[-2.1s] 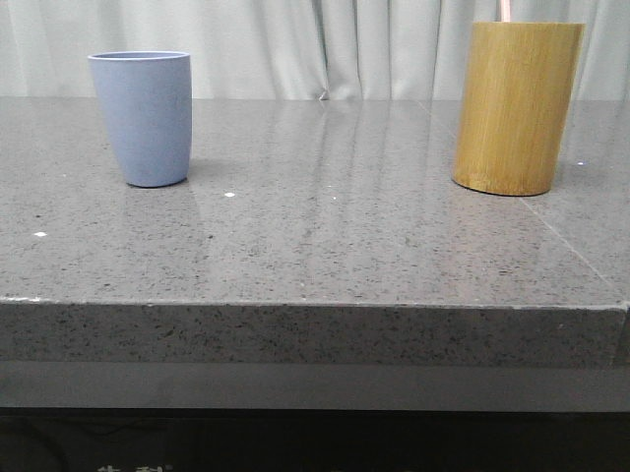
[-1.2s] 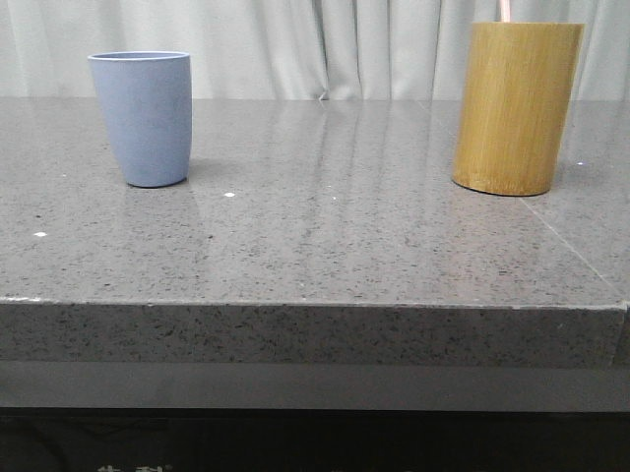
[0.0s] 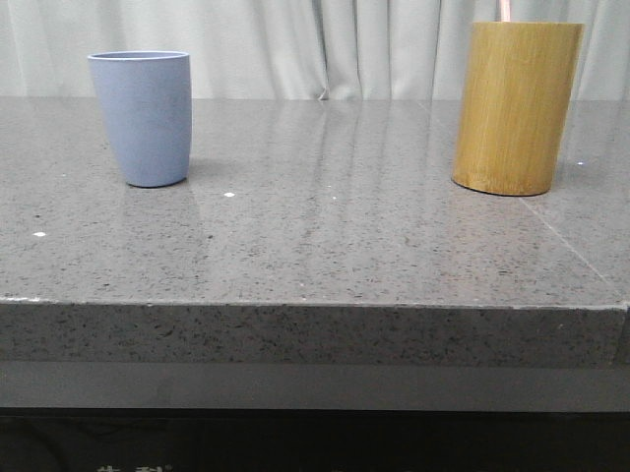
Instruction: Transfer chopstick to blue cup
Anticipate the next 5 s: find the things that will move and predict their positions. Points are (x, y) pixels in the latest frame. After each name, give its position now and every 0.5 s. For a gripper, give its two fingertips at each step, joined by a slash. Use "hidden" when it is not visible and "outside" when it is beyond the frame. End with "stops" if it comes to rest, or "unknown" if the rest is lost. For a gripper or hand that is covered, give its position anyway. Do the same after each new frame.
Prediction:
blue cup: (146, 116) (146, 116) (146, 116) (146, 116) (146, 116) (146, 116) (146, 116) (157, 111) (224, 89) (340, 100) (345, 110)
black robot gripper: outside outside outside outside outside outside (83, 90)/(169, 88) (117, 88)/(150, 86) (180, 71)/(192, 68) (297, 90)/(310, 87) (304, 96)/(318, 93)

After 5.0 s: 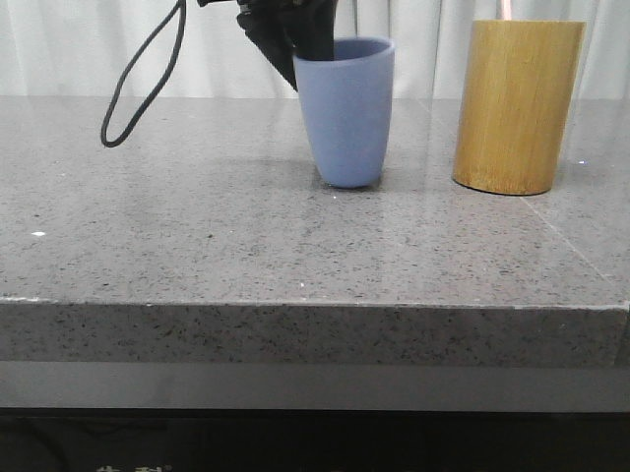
pink chopstick: (507, 35) (507, 35) (507, 35) (507, 35) (507, 35) (507, 35) (507, 35) (506, 35) (507, 27) (487, 13) (368, 24)
black robot gripper: (304, 96)/(318, 93) (292, 34)/(338, 34) (149, 16)/(173, 19) outside outside outside outside outside outside outside outside

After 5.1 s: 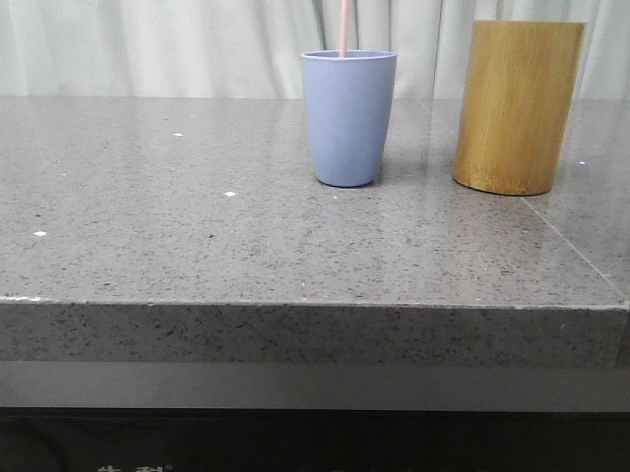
pink chopstick: (345, 26) (337, 38) (322, 45) stops

